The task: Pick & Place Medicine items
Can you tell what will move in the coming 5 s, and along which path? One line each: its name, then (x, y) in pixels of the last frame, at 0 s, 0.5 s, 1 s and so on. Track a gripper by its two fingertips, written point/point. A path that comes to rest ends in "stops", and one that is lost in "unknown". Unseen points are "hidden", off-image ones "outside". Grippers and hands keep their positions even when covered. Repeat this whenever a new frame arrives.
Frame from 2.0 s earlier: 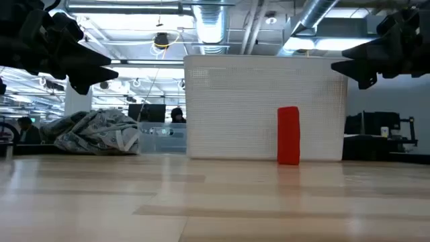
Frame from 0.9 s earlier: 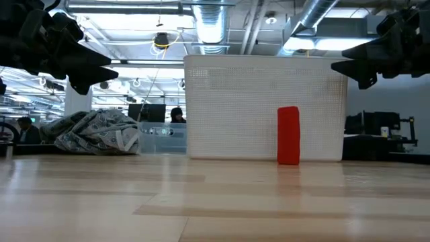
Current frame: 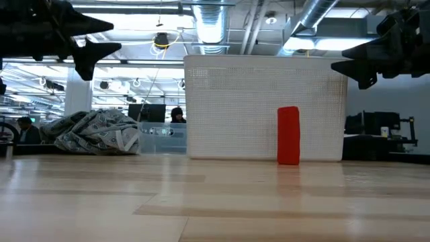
grey patterned cloth: (93, 132) (93, 132) (93, 132) (93, 132) (93, 132) (93, 132) (93, 132) (111, 104) (138, 60) (166, 17) (223, 15)
robot's left gripper: (121, 46)/(115, 29) (121, 34)/(115, 15) (119, 23)/(111, 2) (119, 25)/(112, 4) outside (108, 56)/(122, 59) (99, 105)/(116, 107) (91, 133)/(100, 134) (106, 97)/(106, 97) outside outside
robot's right gripper: (341, 54)/(331, 66) (341, 54)/(331, 66) (343, 25)/(333, 40) (349, 3)/(336, 29) outside/(351, 3) outside/(352, 2) outside outside outside outside outside

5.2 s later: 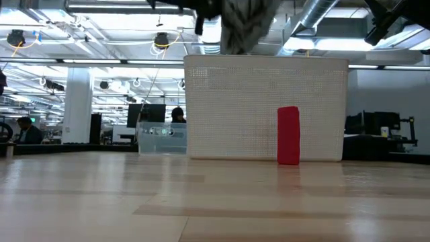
grey patterned cloth: (247, 22) (260, 70) hidden hidden hidden hidden hidden hidden hidden hidden hidden
orange pill bottle: hidden hidden hidden hidden hidden hidden hidden (2, 146) (4, 146) (25, 140) (51, 131)
robot's left gripper: (237, 13)/(238, 13) (235, 68)/(236, 68) (230, 58)/(239, 50) outside outside outside outside outside/(7, 154) outside/(20, 156) outside/(22, 162) (65, 144)/(93, 133)

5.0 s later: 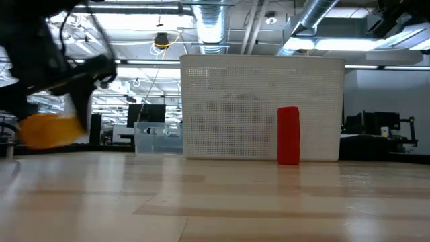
orange pill bottle: (51, 131) (152, 32) hidden hidden hidden hidden hidden hidden hidden hidden hidden
robot's left gripper: (65, 144)/(93, 133) (169, 43)/(175, 23) outside outside outside outside outside outside outside outside outside

